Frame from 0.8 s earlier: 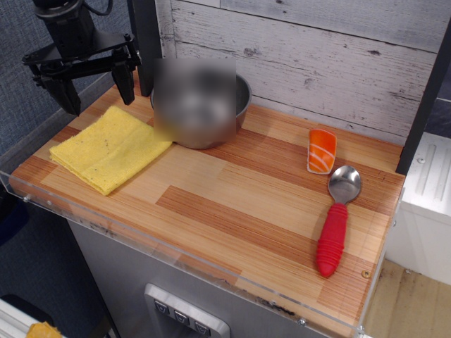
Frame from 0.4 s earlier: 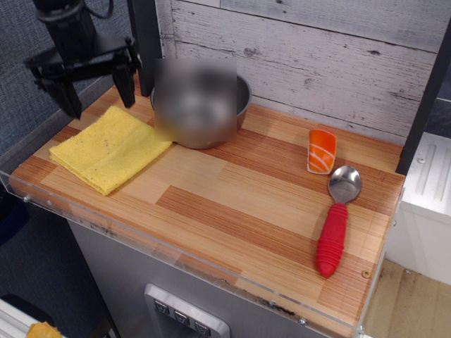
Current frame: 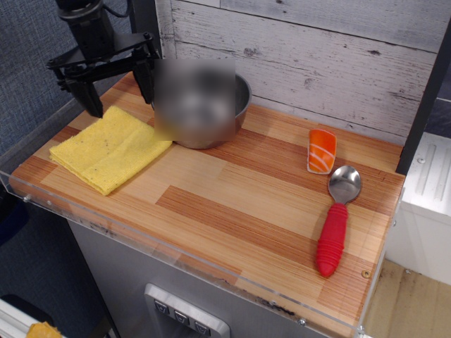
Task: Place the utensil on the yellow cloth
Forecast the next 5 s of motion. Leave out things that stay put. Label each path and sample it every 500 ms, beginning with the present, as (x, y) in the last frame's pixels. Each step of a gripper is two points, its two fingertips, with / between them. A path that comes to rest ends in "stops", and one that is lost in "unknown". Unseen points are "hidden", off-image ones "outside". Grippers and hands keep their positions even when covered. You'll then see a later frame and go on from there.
steel bowl: (201, 108) (201, 108) (201, 108) (203, 109) (212, 114) (217, 116) (214, 118) (183, 99) (130, 92) (81, 101) (65, 125)
black robot gripper: (99, 117)/(149, 104) (113, 111)/(163, 99) (135, 119)/(183, 108) (143, 129)/(185, 121) (158, 132)/(178, 126) (164, 130)/(176, 126) (161, 124)/(173, 120) (125, 109)/(138, 105) (72, 105)/(85, 101) (21, 116)/(35, 112) (7, 141)/(21, 137)

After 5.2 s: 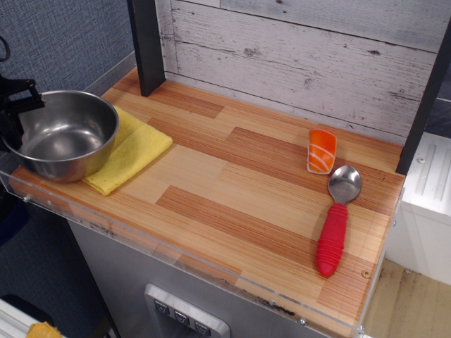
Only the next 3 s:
steel bowl: (61, 136) (77, 130) (99, 123) (104, 126) stops
black robot gripper: (5, 151)/(18, 148) (20, 145)/(33, 141) (42, 137)/(56, 135) (55, 151)/(69, 145) (53, 152)/(86, 141) (45, 126)/(95, 113) (46, 92)/(97, 78)

